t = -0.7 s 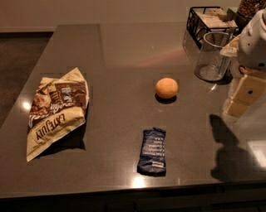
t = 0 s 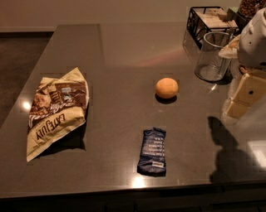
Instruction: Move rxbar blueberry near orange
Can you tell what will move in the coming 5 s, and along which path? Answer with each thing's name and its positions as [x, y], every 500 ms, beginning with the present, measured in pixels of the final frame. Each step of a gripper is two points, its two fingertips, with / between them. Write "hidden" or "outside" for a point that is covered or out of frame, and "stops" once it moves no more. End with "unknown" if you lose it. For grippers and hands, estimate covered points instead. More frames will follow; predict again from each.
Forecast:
dark blue RXBAR blueberry bar: [153, 152] [153, 152] [153, 152] [153, 152] [153, 152] [153, 152] [153, 152] [152, 151] [157, 144] [166, 134] [177, 123]
robot gripper with tan fingers: [227, 121]/[220, 55] [208, 132]/[214, 66] [189, 143]/[209, 78] [163, 159]/[199, 108] [145, 166]/[188, 125] [134, 169]/[180, 136] [133, 168]/[174, 140] [143, 161]/[159, 147] [150, 154]/[165, 141] [161, 143]/[174, 131] [173, 130]/[184, 120]

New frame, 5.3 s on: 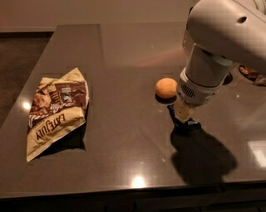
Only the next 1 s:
dark blue RXBAR blueberry bar: [185, 116] [185, 111] [185, 108]
robot gripper with tan fingers: [182, 121]/[190, 112] [182, 117]/[191, 108] [182, 113]/[191, 104]

